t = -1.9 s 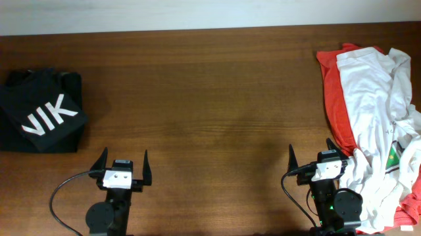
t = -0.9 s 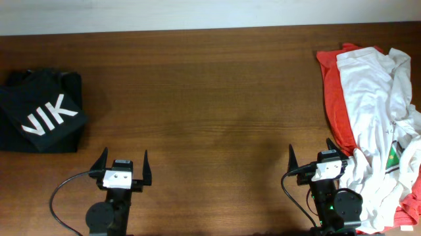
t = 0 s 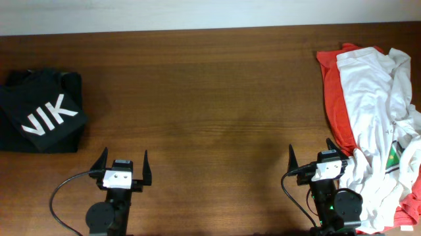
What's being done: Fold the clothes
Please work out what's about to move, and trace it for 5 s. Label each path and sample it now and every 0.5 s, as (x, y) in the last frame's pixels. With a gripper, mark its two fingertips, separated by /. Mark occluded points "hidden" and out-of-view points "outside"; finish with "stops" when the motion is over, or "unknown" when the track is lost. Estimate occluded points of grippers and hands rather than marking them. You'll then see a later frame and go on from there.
white T-shirt with robot print: (380, 134) (380, 134) (380, 134) (380, 134) (380, 134) (380, 134) (379, 134) (377, 133) (375, 130) (373, 123) (337, 116)
robot's left gripper: (107, 150)/(143, 153) (107, 150)/(143, 153) (107, 152)/(143, 155) (106, 139)/(142, 142) (107, 133)/(143, 136) stops
robot's right gripper: (291, 145)/(326, 139) (291, 145)/(326, 139) (292, 146)/(327, 141) (291, 141)/(325, 136) (327, 143)/(357, 155) (347, 155)/(362, 165) (357, 164)/(357, 164) (372, 135)/(373, 135) (363, 138)/(363, 138) (371, 109)/(371, 109) (293, 71)/(293, 71)

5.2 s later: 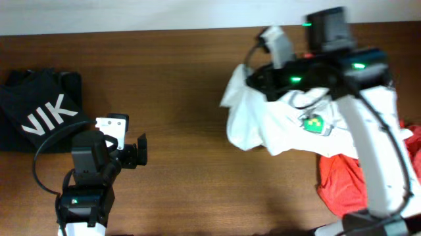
white T-shirt with robot print: (319, 115) (298, 116) (293, 121) (293, 121) (293, 121) (289, 117) (212, 113) (205, 114) (205, 114) (201, 115) (191, 114)
red T-shirt: (363, 139) (360, 140) (355, 141) (355, 141) (355, 141) (354, 141) (332, 139) stops
robot's left gripper: (107, 132)/(142, 136) (108, 132)/(143, 135) (149, 133)/(176, 139) (195, 142)/(218, 142) (217, 141)/(220, 141) (206, 126)/(206, 126) (118, 88)/(131, 83) (157, 144)/(181, 136) (196, 151)/(219, 145) (186, 150)/(186, 150) (122, 140)/(130, 133)
robot's right gripper: (243, 82)/(244, 82) (222, 90)/(250, 77) (282, 93)/(314, 92) (302, 97)/(335, 101) (302, 97)/(335, 102) (303, 97)/(336, 102) (304, 98)/(337, 102) (316, 97)/(328, 99) (295, 120)/(303, 121) (288, 126)/(295, 126) (276, 118)/(283, 118)

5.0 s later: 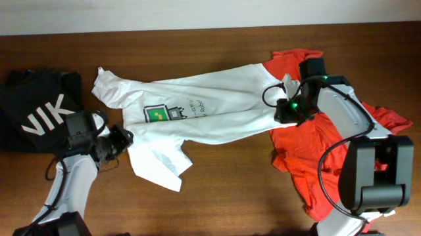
red T-shirt: (332, 139) (332, 139) (339, 142) (351, 148) (358, 151) (365, 149) (373, 147) (377, 147) stops
robot's left gripper: (122, 140)/(130, 133) (138, 154)/(146, 149) (140, 154)/(148, 148) (140, 154)/(148, 148) (140, 154)/(148, 148) (140, 153)/(148, 148) (140, 153)/(148, 148) (139, 154)/(149, 147) (130, 164)/(142, 156) (133, 160)/(139, 156) (140, 163)/(140, 163)
robot's right gripper: (276, 118)/(283, 118) (286, 83)/(293, 83) (301, 95)/(307, 96) (366, 115)/(374, 123) (316, 114)/(330, 121) (293, 159)/(310, 165) (349, 161)/(366, 175) (328, 133)/(347, 146) (301, 128)/(321, 137) (299, 127)/(319, 136) (297, 128)/(316, 137)

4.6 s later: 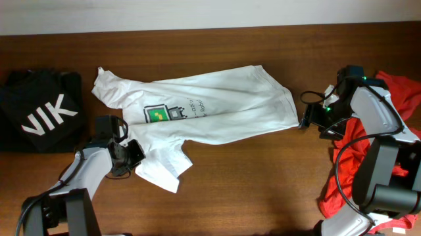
white T-shirt with robot print: (191, 114) (191, 115) (190, 115) (190, 116) (189, 117) (220, 87) (217, 80) (227, 80) (207, 8) (238, 92) (241, 101)
robot's left gripper: (138, 157)/(138, 157) (137, 156)/(137, 156) (137, 157)/(137, 157) (137, 157)/(137, 157) (135, 152)/(135, 152) (105, 74)/(105, 74) (67, 50)/(67, 50) (109, 20)/(109, 20) (88, 10)/(88, 10) (170, 128)/(170, 128) (161, 141)/(180, 138)
robot's right gripper: (299, 127)/(319, 136) (292, 130)/(311, 137) (285, 119)/(303, 127) (285, 121)/(293, 124) (290, 125)/(290, 125) (345, 71)/(345, 71) (388, 46)/(388, 46) (347, 11)/(348, 11) (359, 23)/(359, 24) (343, 106)/(343, 106) (349, 114)/(350, 114)

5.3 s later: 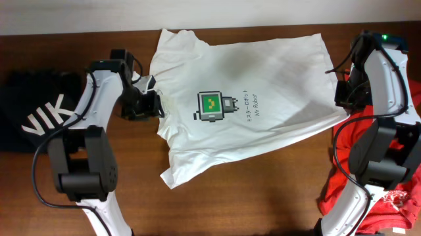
white T-shirt with robot print: (241, 102) (241, 102) (227, 87) (227, 85) (227, 85) (227, 85) (227, 88) (221, 91) (215, 93) (213, 94) (209, 44)
robot's left gripper: (150, 118)/(163, 115) (159, 129)/(164, 128) (131, 105)/(131, 105) (118, 117)/(137, 112) (154, 140)/(170, 132) (164, 130)/(168, 127) (162, 138)/(162, 138) (126, 94)/(126, 94) (65, 68)/(65, 68) (59, 37)/(59, 37) outside
robot's right gripper: (349, 114)/(350, 114) (349, 113)/(350, 113) (341, 110)/(342, 110) (325, 102)/(327, 103) (324, 102)/(326, 102) (324, 102)/(326, 102) (324, 102)/(326, 103) (338, 88)/(338, 88) (377, 50)/(378, 50) (378, 26)/(378, 26) outside

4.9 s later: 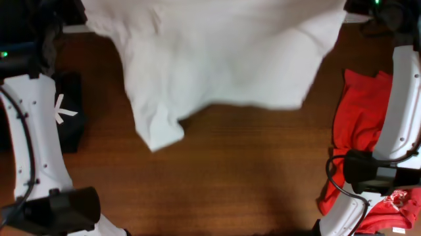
white T-shirt with robot print: (214, 52) (191, 12) (222, 84) (223, 100) (223, 109) (221, 101) stops
robot's left gripper: outside (78, 7)/(78, 7) (132, 108)/(132, 108) (139, 166)/(139, 166) (134, 149)/(134, 149) (130, 121)/(130, 121) (130, 115)/(130, 115) (137, 106)/(140, 105) (133, 117)/(142, 112) (140, 118)/(149, 114) (170, 124)/(182, 125)
robot's right gripper: outside (356, 9)/(356, 9) (340, 97)/(341, 97) (332, 153)/(332, 153) (333, 149)/(333, 149) (322, 120)/(322, 120) (317, 114)/(317, 114) (317, 114)/(317, 114) (317, 106)/(317, 106) (307, 101)/(319, 105) (304, 125)/(311, 128)

